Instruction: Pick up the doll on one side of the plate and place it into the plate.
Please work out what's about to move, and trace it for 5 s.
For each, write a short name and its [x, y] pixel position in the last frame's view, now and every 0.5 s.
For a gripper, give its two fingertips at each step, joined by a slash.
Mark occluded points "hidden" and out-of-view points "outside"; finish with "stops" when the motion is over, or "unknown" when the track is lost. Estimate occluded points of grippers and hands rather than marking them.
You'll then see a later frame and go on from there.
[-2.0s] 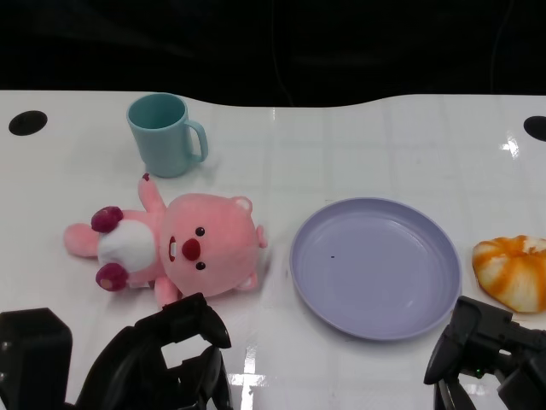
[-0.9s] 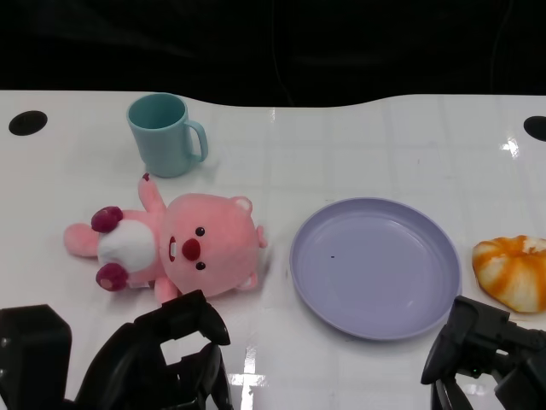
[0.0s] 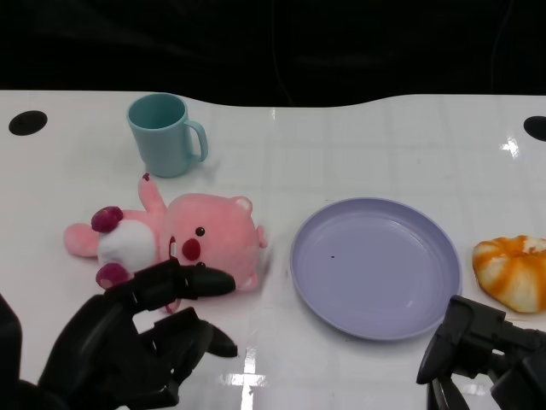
pink plush doll: [174, 244] [174, 244] [174, 244] [174, 244] [174, 244] [174, 241] [173, 237] [173, 238] [181, 247] [182, 243] [188, 226]
left black gripper: [236, 353]/[235, 284] [203, 332]/[224, 233] [179, 315]/[197, 190] [169, 301]/[189, 177] [159, 289]/[172, 179] [157, 280]/[166, 194] [160, 272]/[164, 205] [162, 272]/[162, 210] [167, 278]/[171, 217] [168, 272]/[177, 210] [175, 256]/[184, 193]

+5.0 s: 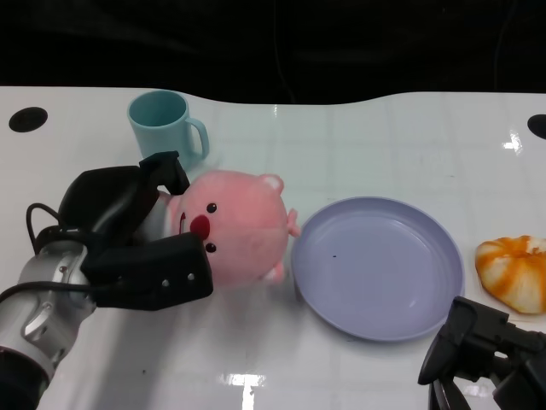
pink plush doll: [188, 226] [262, 201] [332, 210] [360, 221] [368, 231] [372, 242] [374, 249] stops
left black gripper: [175, 256]/[184, 193] [246, 229]/[254, 167] [313, 237]/[321, 176] [340, 249]/[347, 185] [346, 258]/[357, 176] [348, 266]/[365, 162] [333, 271]/[354, 160] [292, 273]/[316, 175] [258, 285]/[279, 202] [252, 342]/[248, 275] [234, 390]/[227, 317]

